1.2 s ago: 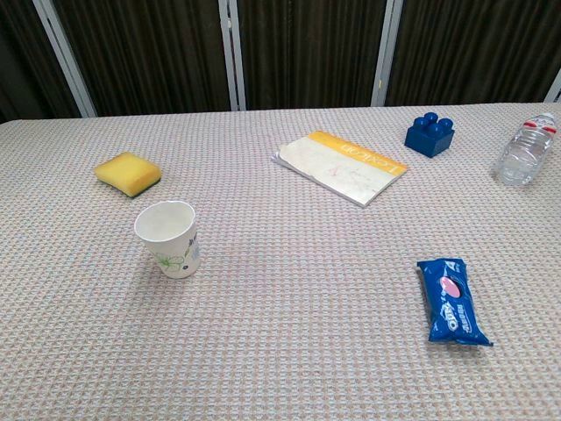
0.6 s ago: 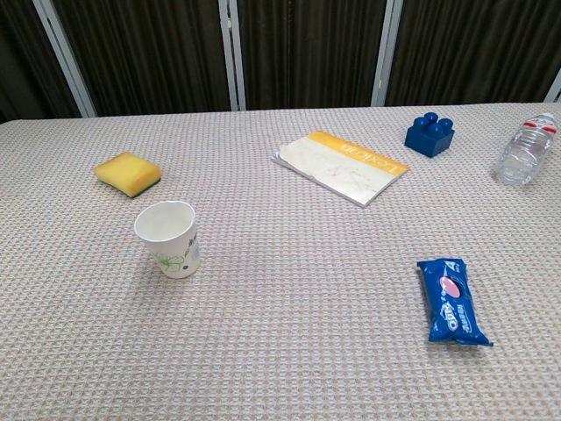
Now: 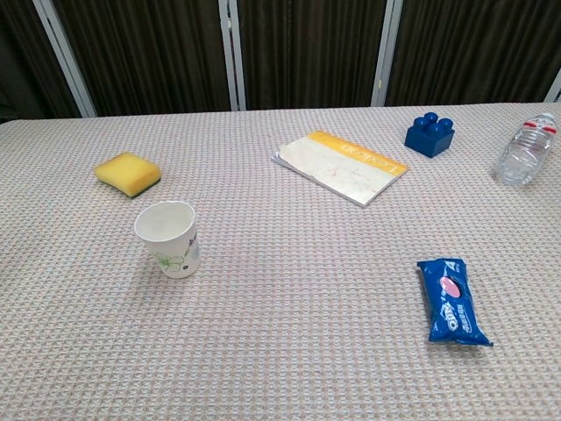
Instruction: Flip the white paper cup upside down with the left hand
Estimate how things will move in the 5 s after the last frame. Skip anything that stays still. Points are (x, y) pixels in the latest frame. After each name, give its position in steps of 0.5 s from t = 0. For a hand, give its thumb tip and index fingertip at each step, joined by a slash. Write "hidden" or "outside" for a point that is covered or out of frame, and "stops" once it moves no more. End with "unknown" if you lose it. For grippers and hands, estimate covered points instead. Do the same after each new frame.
white paper cup: (170, 240) (170, 240) (167, 242) (157, 241) (164, 232) (140, 249) (138, 246) (135, 252) (142, 248) (174, 232) (174, 242)
left robot hand: outside (97, 254)/(146, 155) (153, 273)/(185, 210) (146, 245)/(161, 211) (153, 240)/(163, 202) (126, 268)/(145, 227) (128, 269)/(152, 224) (142, 272)/(162, 233) (158, 265)/(169, 227) (193, 242)/(192, 201) (190, 258)/(186, 206)

